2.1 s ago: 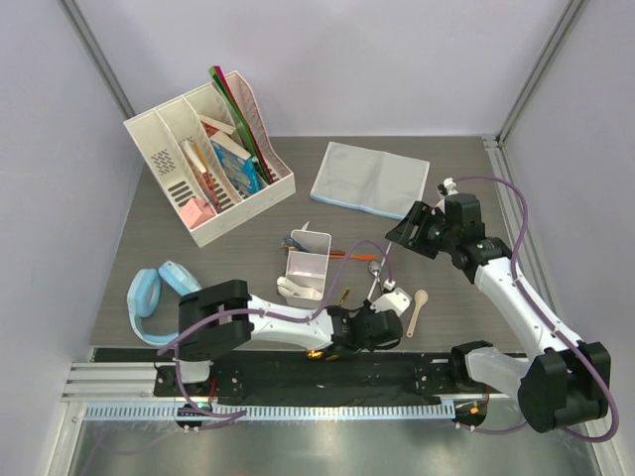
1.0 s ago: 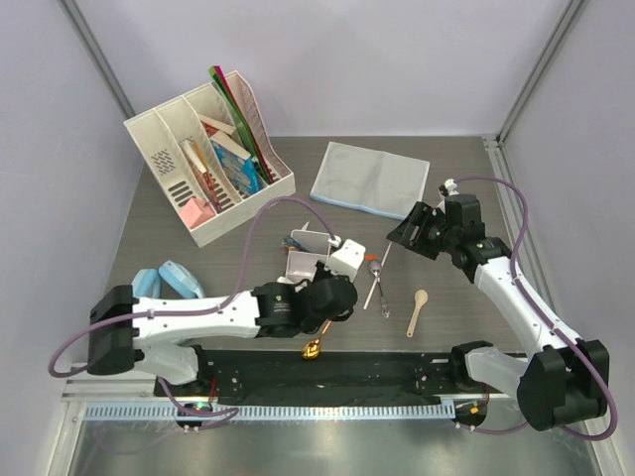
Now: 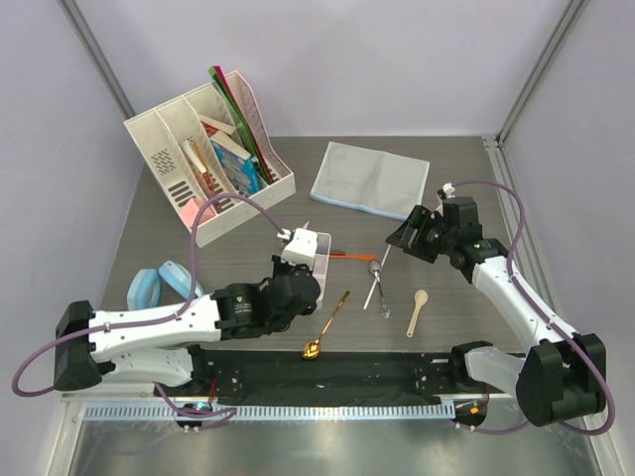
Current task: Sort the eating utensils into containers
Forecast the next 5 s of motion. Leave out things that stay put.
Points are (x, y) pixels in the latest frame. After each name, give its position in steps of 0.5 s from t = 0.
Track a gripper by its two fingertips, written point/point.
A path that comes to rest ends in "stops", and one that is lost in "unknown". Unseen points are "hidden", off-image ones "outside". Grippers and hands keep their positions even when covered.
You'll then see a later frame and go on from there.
robot's left gripper: (302, 260)/(303, 260) (300, 258)/(300, 258) (311, 259)/(312, 259) (321, 259)/(321, 259) (289, 268)/(298, 269) (285, 271)/(298, 274) (331, 309)/(344, 317) (330, 296)/(344, 303) (335, 285)/(351, 293) (343, 291)/(354, 297) (348, 298)/(357, 303)

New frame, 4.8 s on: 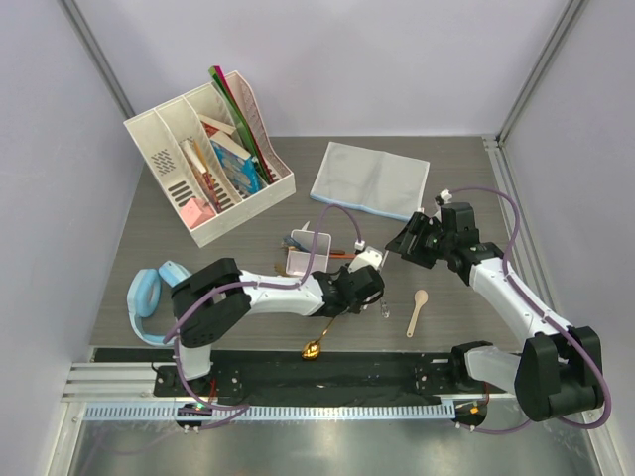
long gold spoon: (325, 327) (328, 329) (330, 330) (321, 331) (315, 331) (320, 310) (330, 300) (341, 300) stops
robot's left gripper: (348, 296)/(356, 300) (351, 304)/(358, 308) (353, 310)/(354, 310) (338, 311)/(338, 311) (335, 304)/(335, 304) (335, 285)/(335, 285) (311, 254)/(311, 254) (327, 278)/(336, 283) (342, 298)/(350, 303) (342, 293)/(351, 298) (345, 298)/(351, 301)

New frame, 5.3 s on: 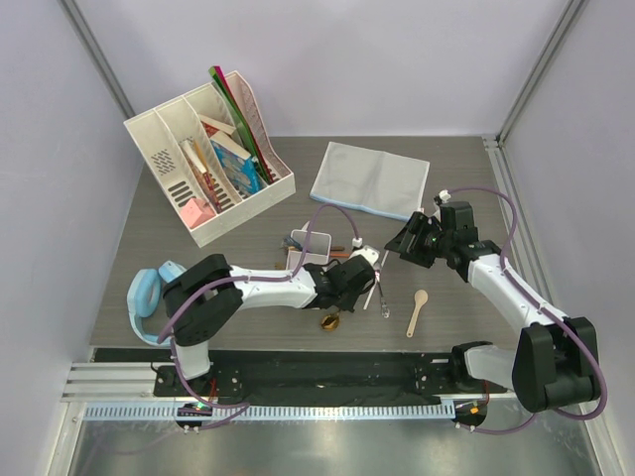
long gold spoon: (341, 300) (325, 288) (310, 275) (296, 262) (315, 259) (313, 259) (312, 262) (317, 252) (316, 249) (314, 259) (310, 269)
robot's left gripper: (350, 301)/(350, 301) (342, 290)/(342, 290) (296, 270)/(297, 270) (297, 257)/(297, 257) (316, 254)/(316, 254) (311, 252)/(311, 252) (311, 261)/(312, 261) (313, 258)/(313, 258) (318, 241)/(318, 241) (334, 249)/(334, 249) (310, 264)/(310, 264)

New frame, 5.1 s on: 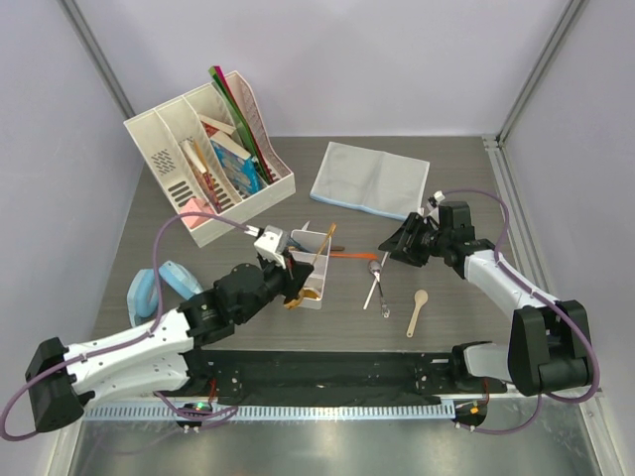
long gold spoon: (310, 270) (315, 268) (316, 259) (308, 254) (302, 254) (309, 251) (311, 254) (308, 256) (297, 263) (292, 264) (299, 258)
white ceramic soup spoon: (295, 292) (295, 292) (295, 292) (295, 292) (295, 292) (295, 292) (295, 292) (295, 292) (288, 295) (283, 297) (283, 297)
robot's left gripper: (313, 266)/(313, 266) (312, 259)/(312, 259) (322, 254)/(323, 254) (302, 247)/(302, 247) (305, 246)/(305, 246) (313, 241)/(313, 241) (313, 252)/(313, 252) (307, 253)/(307, 253) (296, 259)/(297, 259) (291, 260)/(292, 260) (301, 253)/(301, 253)

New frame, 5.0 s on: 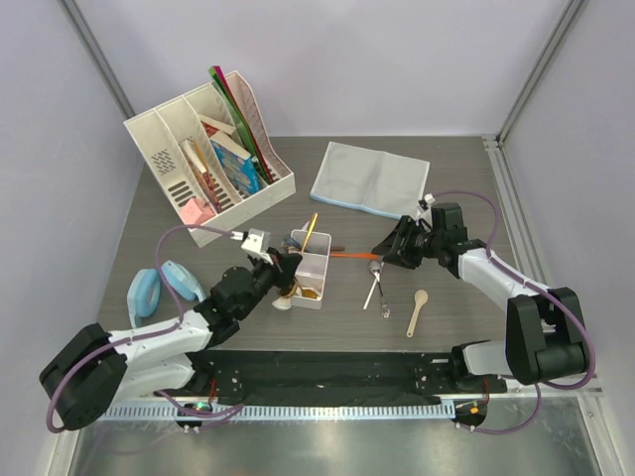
long gold spoon: (299, 258) (319, 258) (320, 294) (323, 336) (328, 353) stops
robot's left gripper: (300, 255)/(300, 255) (320, 253)/(320, 254) (321, 256)/(324, 257) (311, 255)/(317, 257) (319, 254)/(326, 257) (315, 296)/(323, 301) (300, 323)/(312, 329) (292, 347)/(305, 353) (286, 354)/(300, 360) stops
robot's right gripper: (373, 251)/(383, 258) (373, 251)/(382, 259) (372, 251)/(382, 258) (366, 252)/(376, 258) (367, 258)/(377, 262) (366, 276)/(377, 279) (366, 277)/(378, 280) (367, 282)/(379, 285) stops

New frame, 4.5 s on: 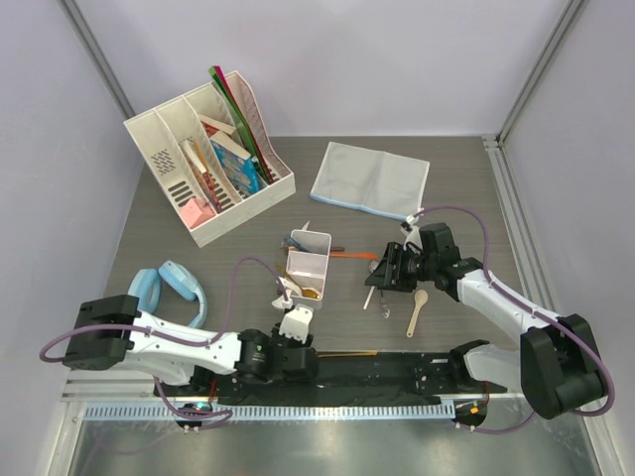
long gold spoon: (330, 354) (330, 354) (336, 354) (344, 355) (355, 355) stops
robot's left gripper: (288, 354)/(302, 359) (291, 353)/(305, 359) (298, 354)/(311, 359) (307, 354)/(314, 357) (302, 350)/(316, 353) (319, 360)/(331, 359) (309, 353)/(320, 348) (316, 348)/(327, 343) (311, 354)/(319, 350) (314, 352)/(320, 349) (320, 351)/(320, 351)

